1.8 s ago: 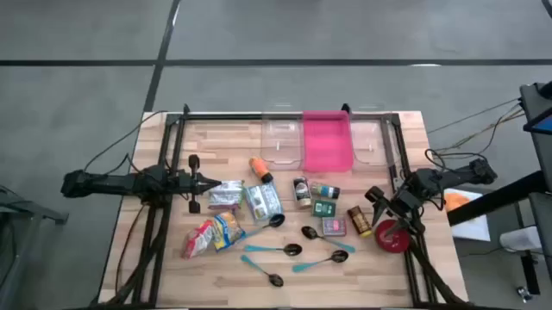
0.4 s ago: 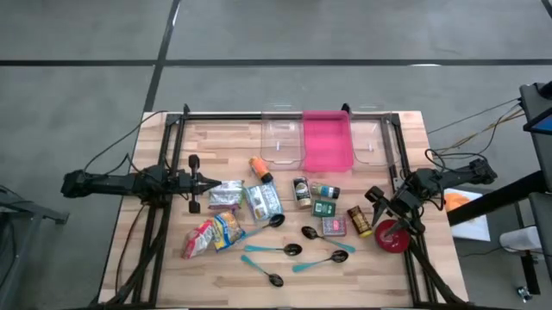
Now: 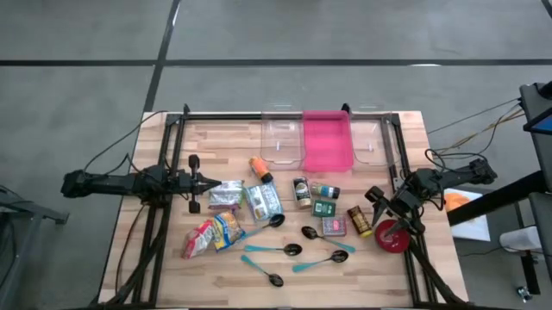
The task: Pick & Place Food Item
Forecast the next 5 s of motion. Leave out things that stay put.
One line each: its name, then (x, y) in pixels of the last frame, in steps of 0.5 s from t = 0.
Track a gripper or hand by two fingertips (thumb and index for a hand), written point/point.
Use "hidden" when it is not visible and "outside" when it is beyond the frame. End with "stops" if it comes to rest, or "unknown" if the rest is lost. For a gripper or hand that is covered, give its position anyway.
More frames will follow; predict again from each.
robot's left gripper: (222, 183)/(222, 183) (222, 183)/(222, 183) (222, 183)/(222, 183) (220, 180)/(220, 180) (212, 172)/(212, 172) (226, 171)/(226, 171) (243, 177)/(243, 177) (238, 183)/(238, 183) (242, 180)/(242, 180) (242, 175)/(244, 178) (235, 167)/(248, 182)

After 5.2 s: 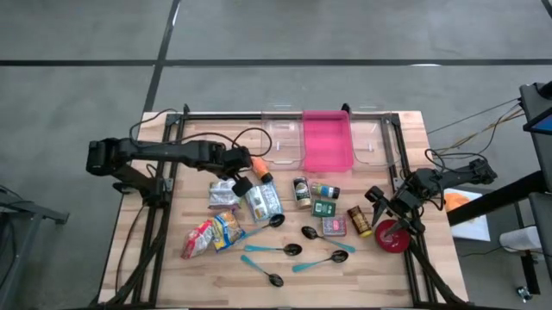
silver and green snack bag: (226, 195) (226, 195) (226, 195) (223, 195) (221, 196) (219, 195) (220, 190) (226, 184) (236, 171) (254, 152) (271, 129)
robot's left gripper: (233, 167)/(245, 183) (233, 169)/(242, 184) (237, 172)/(244, 188) (235, 175)/(243, 189) (232, 178)/(241, 191) (234, 182)/(238, 187) (237, 184)/(237, 184) (244, 177)/(244, 177) (247, 159)/(247, 159) (263, 137)/(263, 137) (273, 110)/(273, 110)

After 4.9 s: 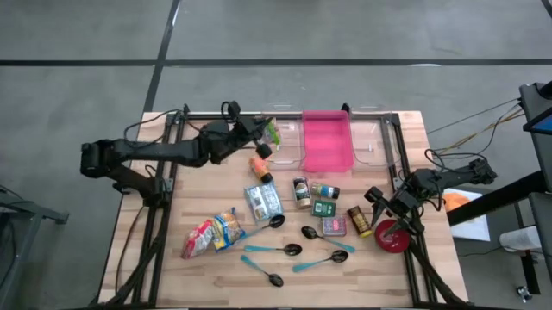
silver and green snack bag: (269, 132) (277, 117) (279, 118) (277, 122) (277, 123) stops
human hand: outside (269, 307)/(256, 300) (272, 305)/(260, 296) (273, 303)/(260, 293) (275, 301)/(263, 289) (275, 301)/(264, 289) (274, 302)/(267, 287) (267, 308)/(265, 294) outside outside outside
robot's left gripper: (272, 116)/(272, 116) (280, 96)/(280, 97) (283, 101)/(283, 101) (283, 107)/(283, 107) (285, 110)/(285, 110) (285, 110)/(288, 112) (284, 107)/(292, 114) (283, 104)/(293, 114) (269, 123)/(277, 134) (244, 154)/(253, 165) (224, 183)/(238, 187)

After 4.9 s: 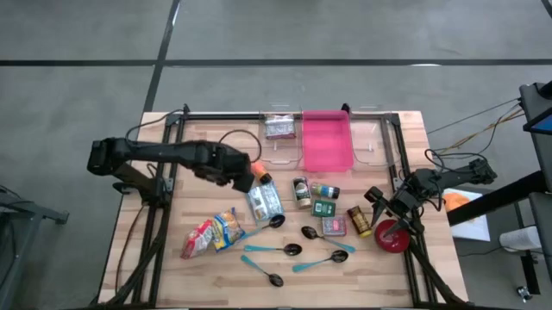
blue and yellow snack bag: (227, 230) (227, 230) (227, 230) (227, 230) (227, 230) (228, 230) (230, 227) (231, 221) (233, 211) (238, 194) (250, 168)
robot's left gripper: (225, 178)/(239, 183) (218, 198)/(233, 200) (220, 208)/(234, 212) (222, 208)/(236, 212) (224, 216)/(238, 219) (227, 216)/(235, 217) (231, 215)/(232, 215) (232, 207)/(233, 207) (235, 192)/(235, 192) (236, 179)/(237, 179) (248, 156)/(248, 156)

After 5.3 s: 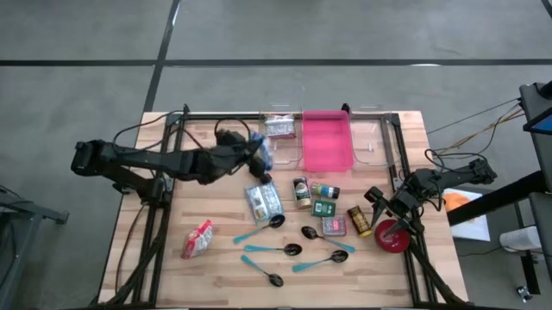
blue and yellow snack bag: (260, 152) (267, 128) (273, 128) (278, 133) (281, 136) (283, 138) stops
robot's left gripper: (260, 139)/(260, 139) (266, 112)/(266, 112) (288, 110)/(288, 110) (285, 117)/(285, 117) (284, 121)/(284, 121) (279, 120)/(289, 124) (277, 120)/(292, 126) (270, 120)/(286, 127) (252, 135)/(268, 146) (227, 170)/(245, 181) (209, 202)/(228, 213)

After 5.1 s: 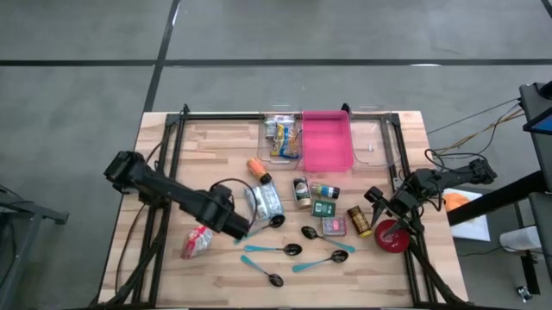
red snack bag: (198, 239) (198, 239) (197, 240) (197, 241) (196, 241) (195, 240) (197, 238) (205, 229) (210, 224) hidden (260, 153)
robot's left gripper: (205, 206)/(224, 216) (204, 219)/(222, 229) (200, 221)/(218, 231) (201, 222)/(217, 231) (203, 225)/(208, 228) (205, 226)/(206, 226) (207, 224)/(207, 224) (211, 215)/(211, 215) (224, 197)/(224, 197) (243, 174)/(243, 174) (267, 136)/(267, 137)

